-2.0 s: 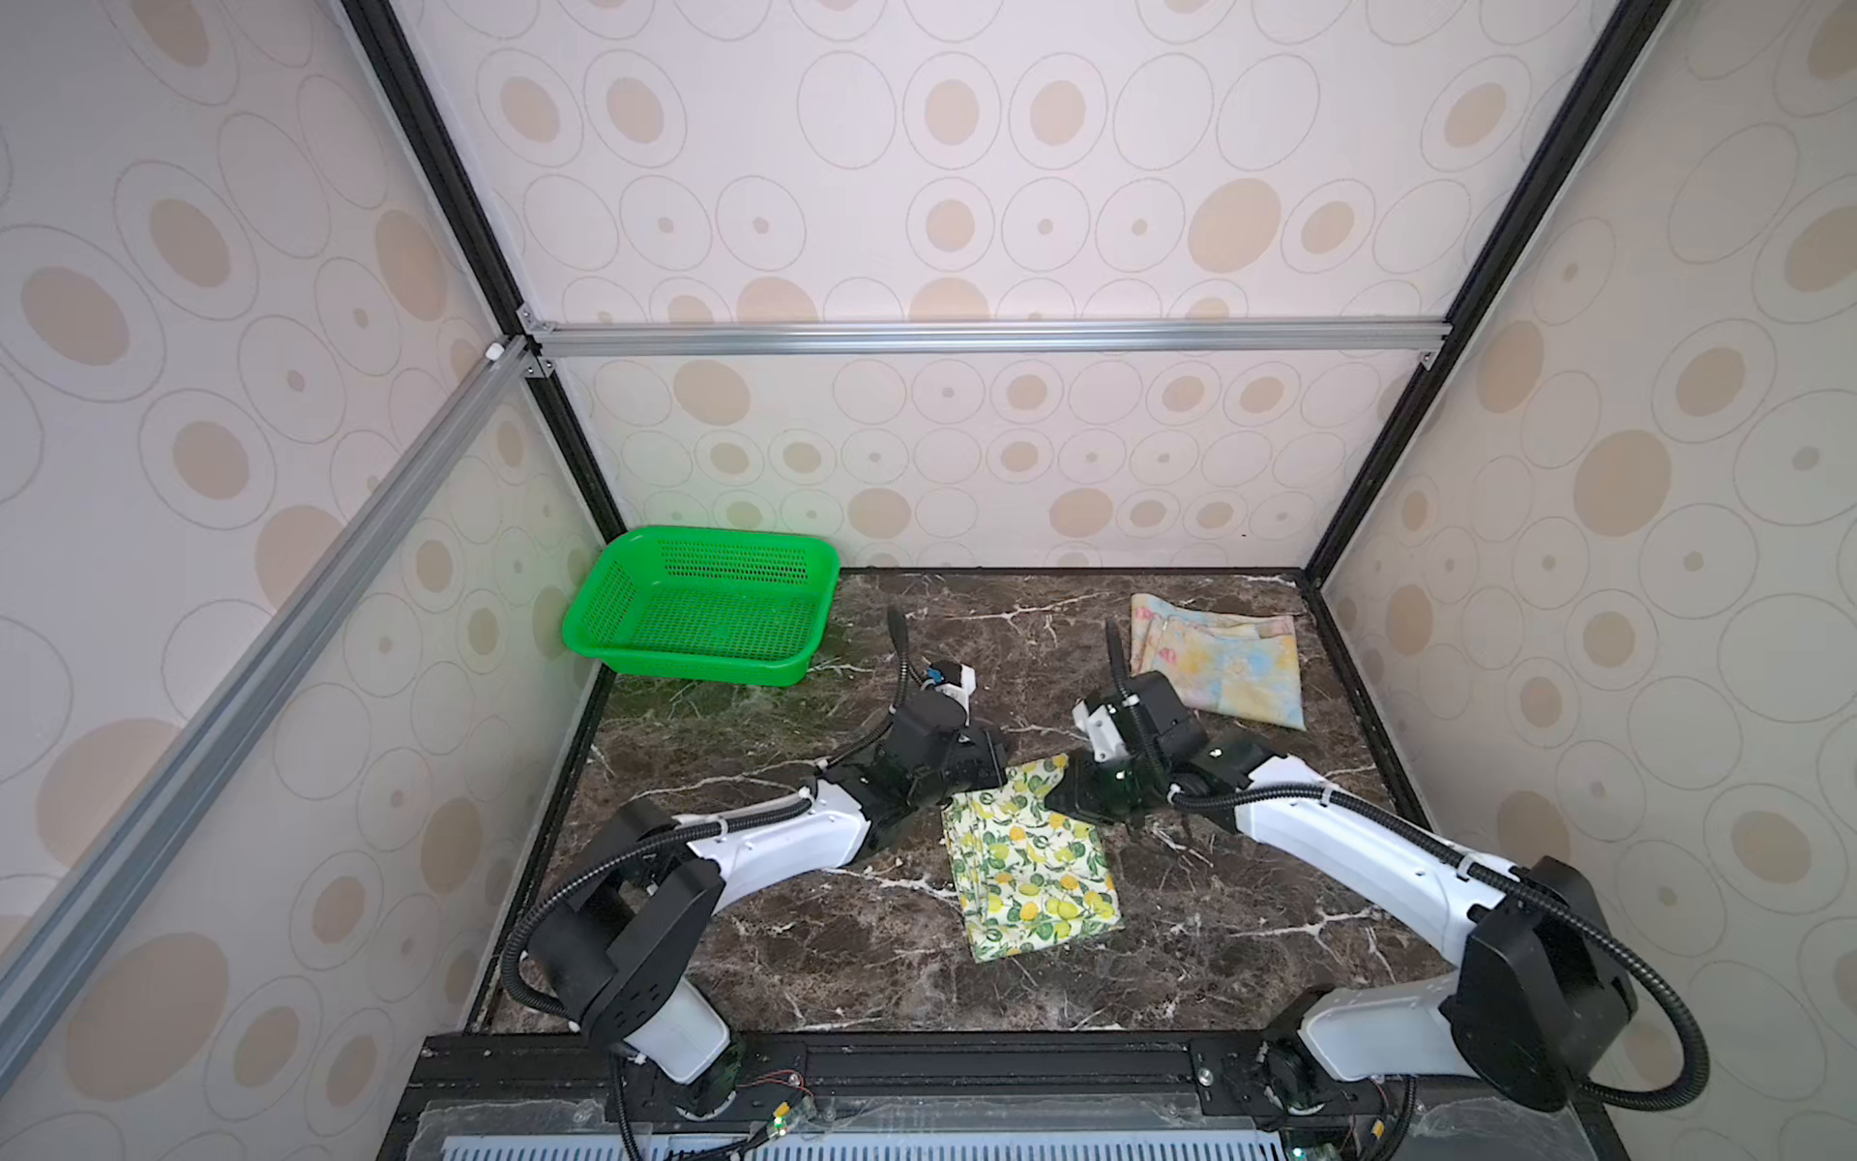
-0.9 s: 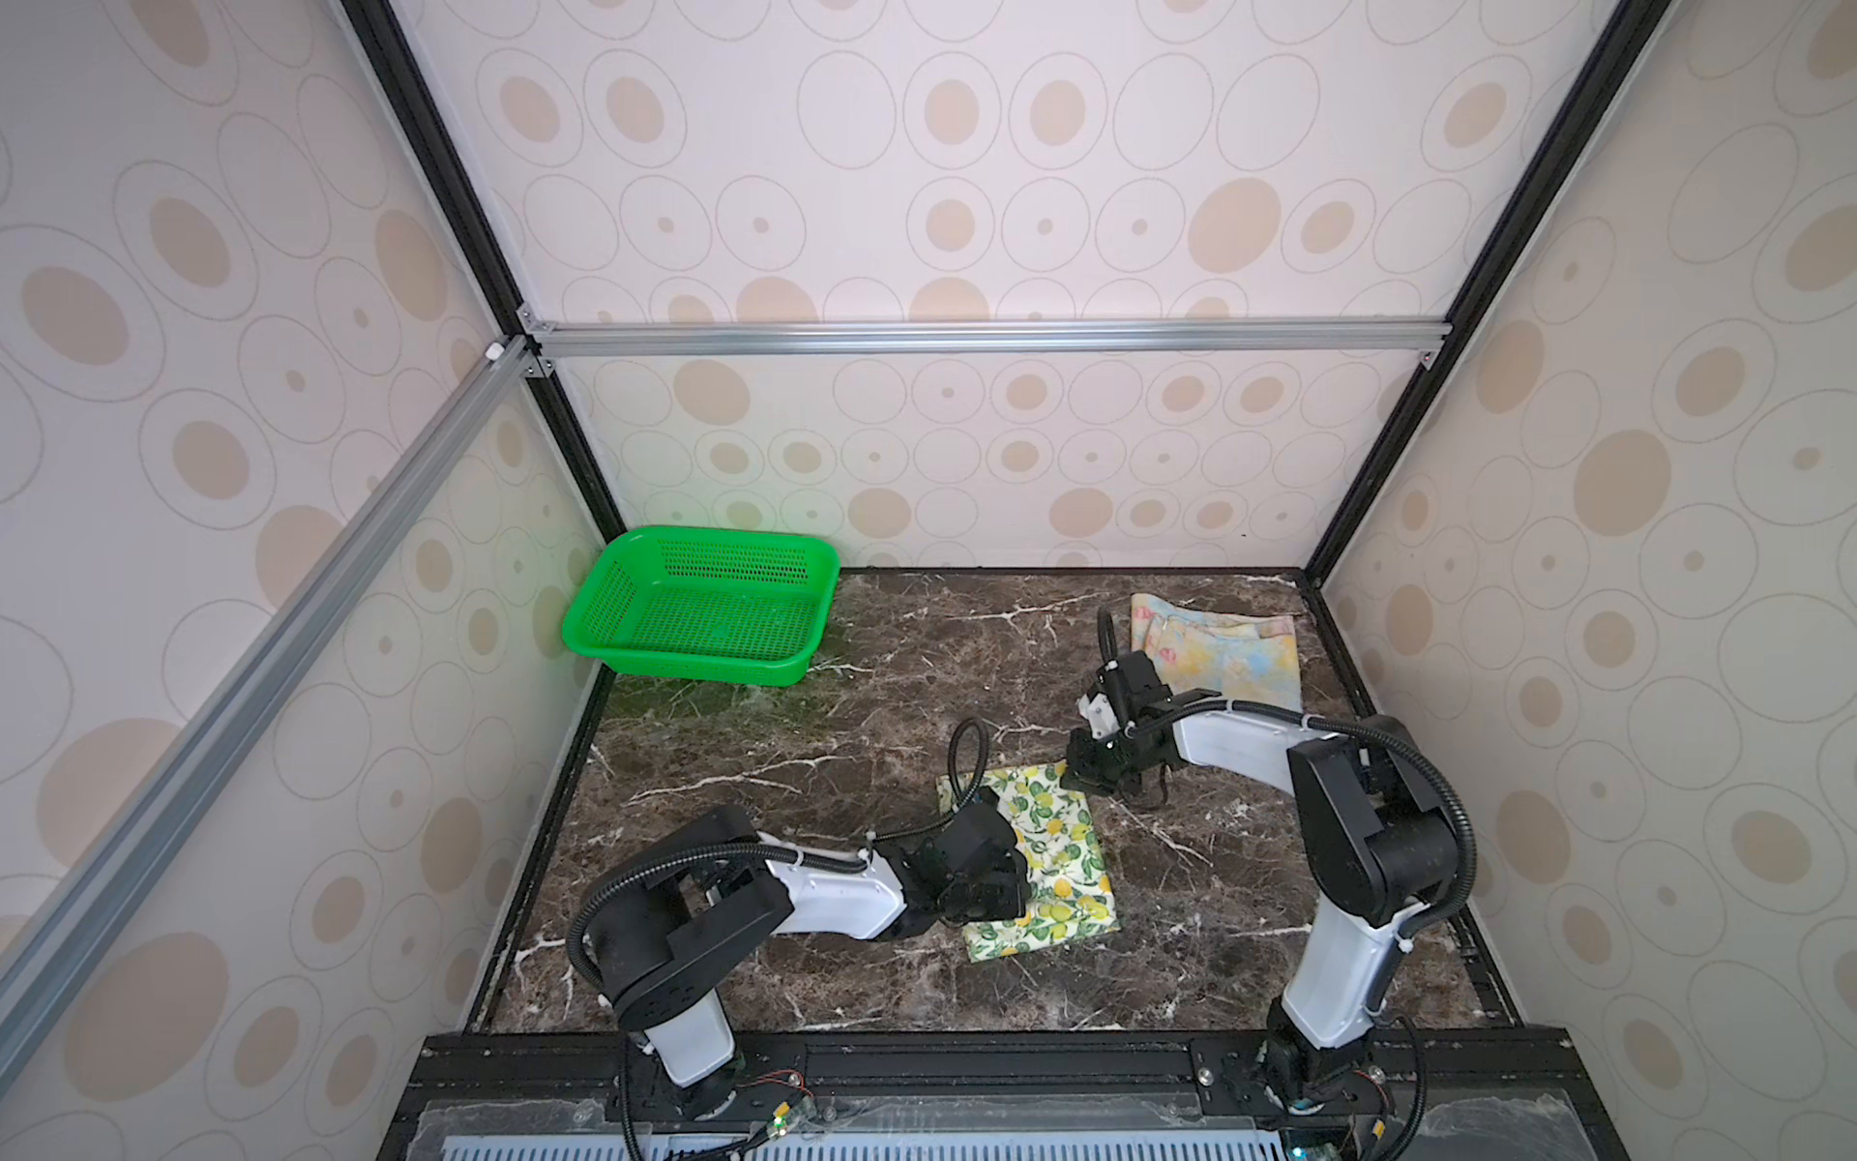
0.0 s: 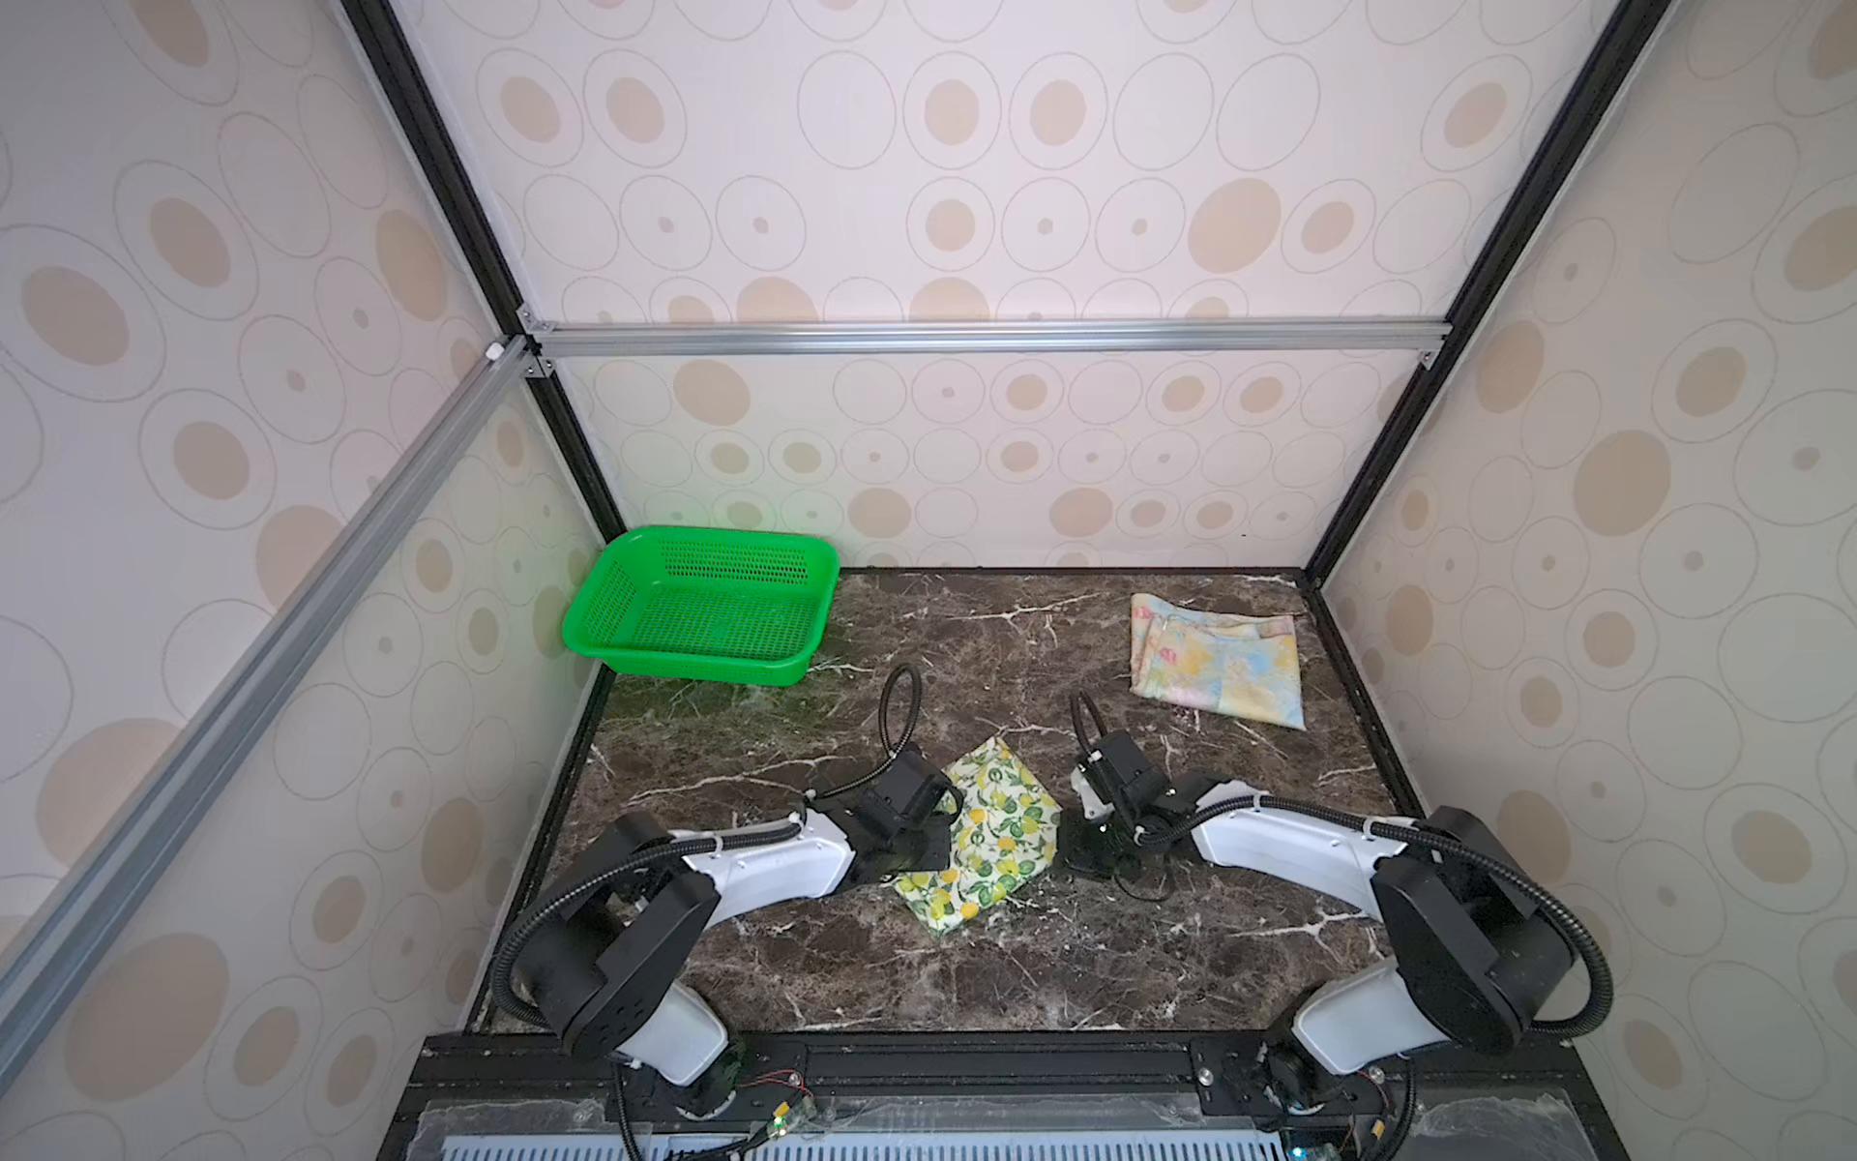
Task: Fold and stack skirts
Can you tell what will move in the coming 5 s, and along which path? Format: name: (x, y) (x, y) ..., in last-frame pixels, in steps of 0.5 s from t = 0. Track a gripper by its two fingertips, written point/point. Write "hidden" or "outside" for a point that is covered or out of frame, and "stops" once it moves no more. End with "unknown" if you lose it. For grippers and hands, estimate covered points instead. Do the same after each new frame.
robot's left gripper: (934, 842)/(934, 842) (966, 845)/(966, 845) (950, 883)/(950, 883) (907, 866)/(907, 866) (917, 832)/(918, 832) (982, 852)/(982, 852) (1007, 862)/(1008, 862) stops
robot's right gripper: (1057, 864)/(1058, 864) (1031, 791)/(1032, 792) (1032, 807)/(1034, 808) (1057, 864)/(1059, 864) (1059, 829)/(1077, 834) (1052, 850)/(1085, 860) (1042, 855)/(1073, 868) (1034, 849)/(1059, 862) (1047, 856)/(1076, 869) (1020, 848)/(1038, 857) (1027, 853)/(1030, 855)

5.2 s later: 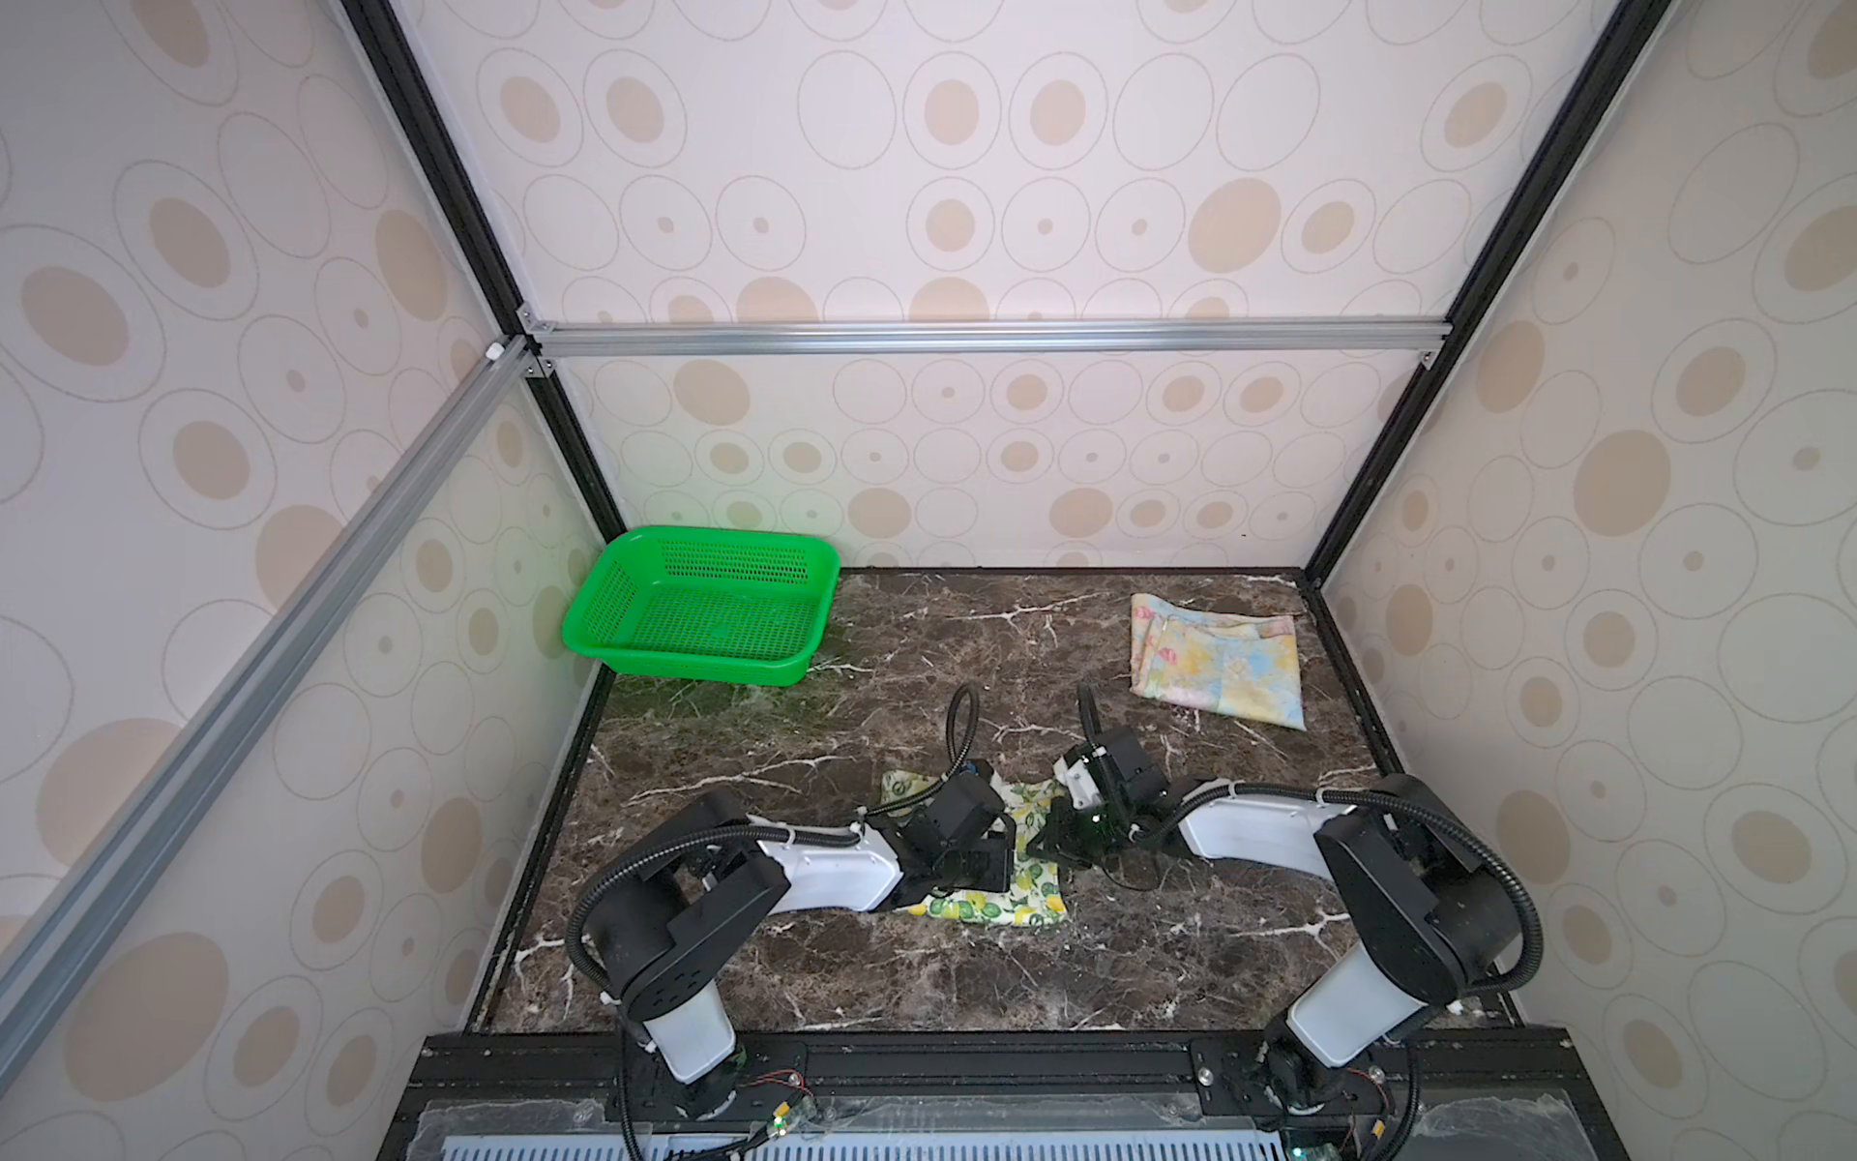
lemon print skirt: (978, 848) (1030, 798) (1048, 726) (1084, 672) (1127, 634) (1147, 617) (1164, 602) (1166, 592) (1159, 588) (1175, 616) (1196, 640)
robot's left gripper: (1009, 861)/(1010, 861) (957, 794)/(958, 794) (943, 797)/(944, 797) (939, 796)/(940, 796) (936, 803)/(936, 802) (944, 795)/(944, 795) (951, 796)/(952, 796) (952, 797)/(952, 797) (952, 797)/(953, 797) (953, 804)/(953, 804) (958, 813)/(959, 813)
robot's right gripper: (1031, 851)/(1033, 852) (1072, 782)/(1074, 783) (1091, 708)/(1094, 709) (1115, 647)/(1117, 647) (1151, 605)/(1153, 605) (1186, 577)/(1188, 577) (1181, 567)/(1182, 568) (1180, 558)/(1181, 559) (1167, 549)/(1168, 550) (1200, 589)/(1201, 590) (1233, 622)/(1235, 623)

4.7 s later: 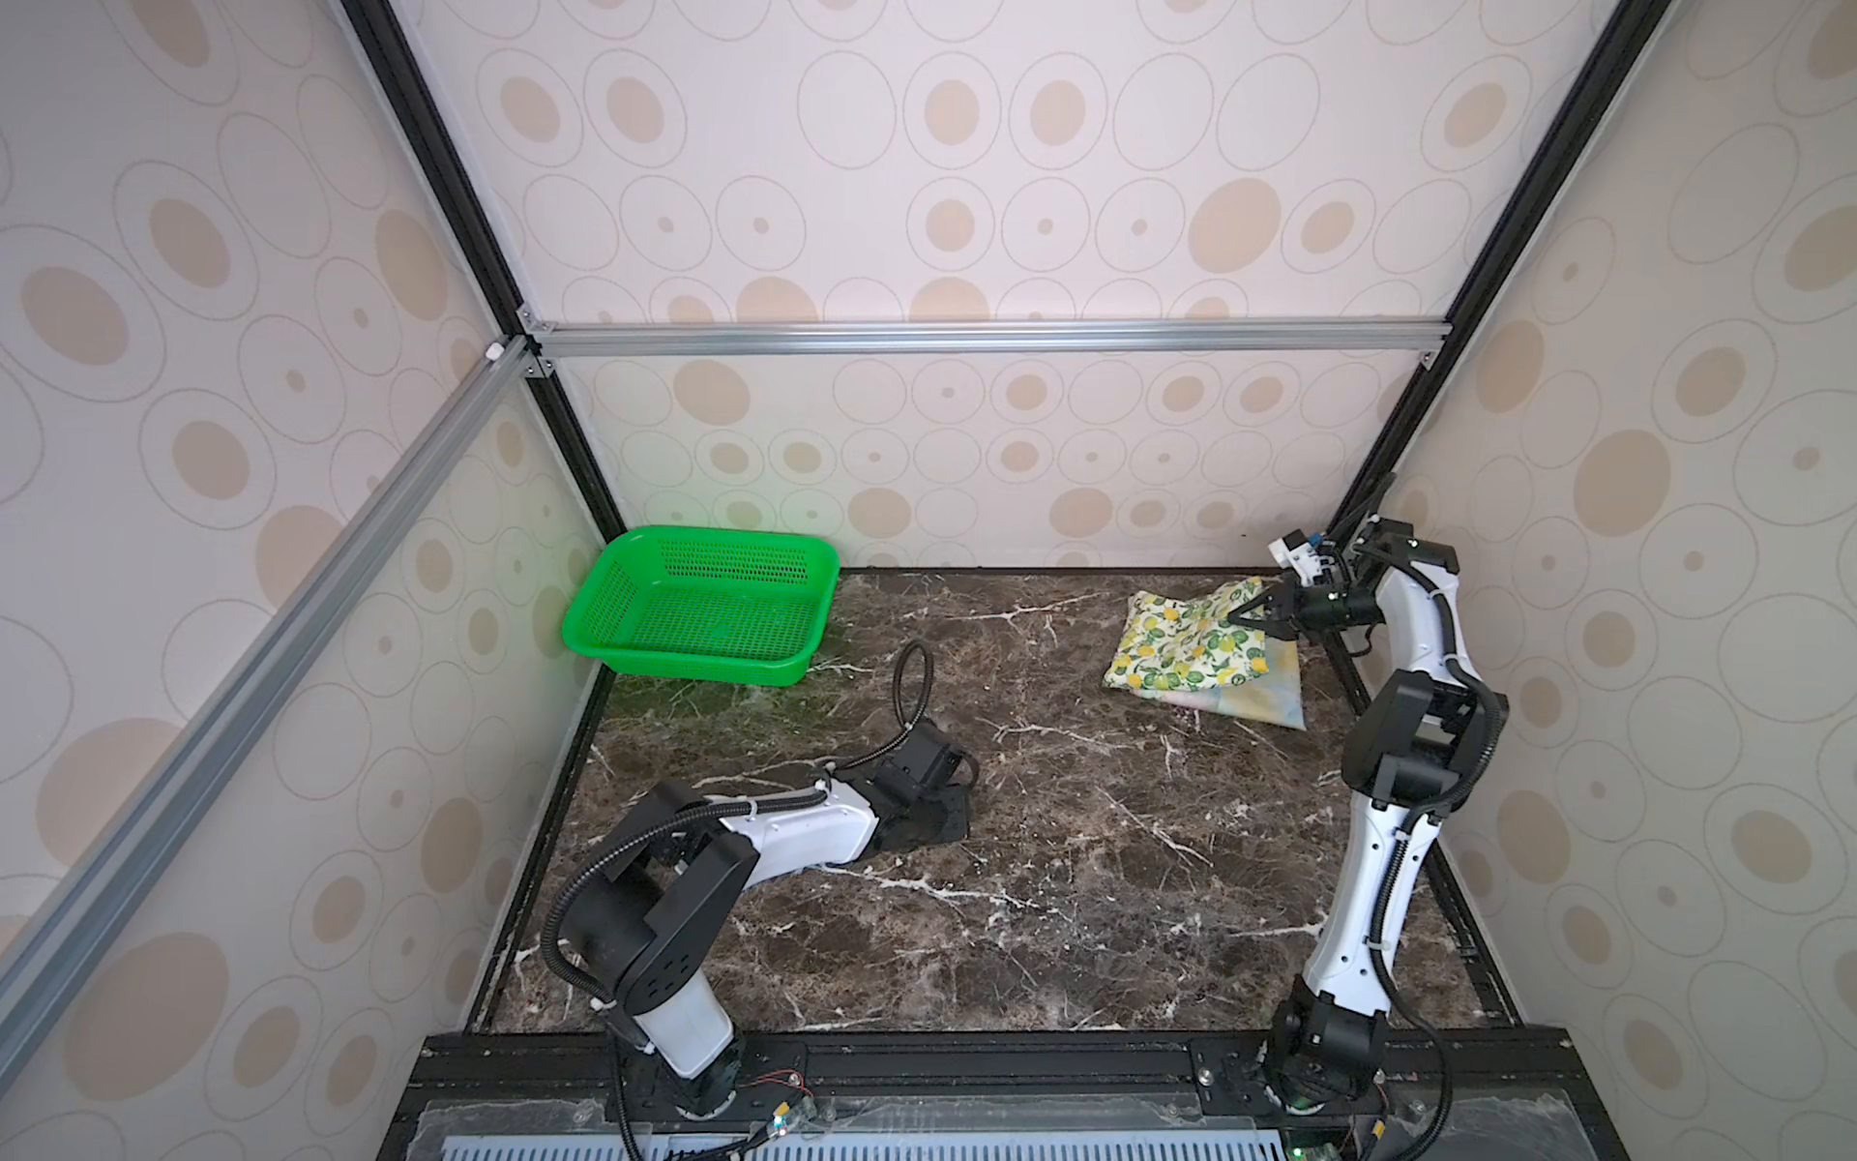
robot's left gripper: (953, 816)/(954, 816) (959, 812)/(959, 812) (959, 817)/(959, 817) (962, 821)/(962, 821) (955, 823)/(955, 823) (936, 801)/(937, 801) (811, 729)/(861, 707) (702, 702)/(775, 675) (678, 742)/(752, 726) (685, 724)/(759, 713) (692, 732)/(765, 724)
robot's right gripper: (1227, 617)/(1228, 618) (1244, 614)/(1246, 615) (1250, 643)/(1251, 644) (1260, 642)/(1262, 643) (1260, 668)/(1284, 681) (1294, 641)/(1324, 656) (1236, 692)/(1271, 707) (1210, 718)/(1271, 735) (1194, 742)/(1266, 750) (1183, 737)/(1254, 740) (1182, 728)/(1253, 730)

